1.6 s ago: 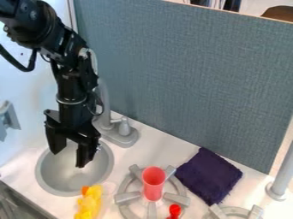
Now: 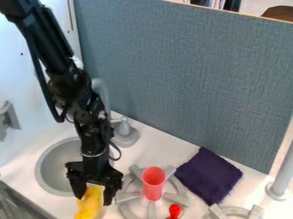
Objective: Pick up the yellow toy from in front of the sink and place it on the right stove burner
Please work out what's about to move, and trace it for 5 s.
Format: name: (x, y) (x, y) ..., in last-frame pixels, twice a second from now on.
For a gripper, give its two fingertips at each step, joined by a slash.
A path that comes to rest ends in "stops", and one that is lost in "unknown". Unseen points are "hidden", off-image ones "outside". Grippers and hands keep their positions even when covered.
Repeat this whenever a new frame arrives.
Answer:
yellow plush duck toy: (89, 203) (86, 201) (83, 199) (98, 158) (112, 139) (152, 148) (193, 160) hidden hidden hidden hidden
black robot gripper: (79, 198)/(107, 205) (79, 200)/(100, 206) (78, 203)/(92, 207) (92, 161)/(106, 167) (108, 142)/(121, 149) (149, 149)/(160, 158) (191, 161)/(201, 171) outside outside outside outside

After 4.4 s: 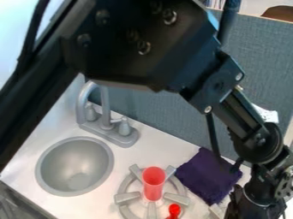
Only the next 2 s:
black robot gripper: outside outside (210, 187)/(228, 213) (186, 134)/(201, 155) (174, 138)/(190, 157)

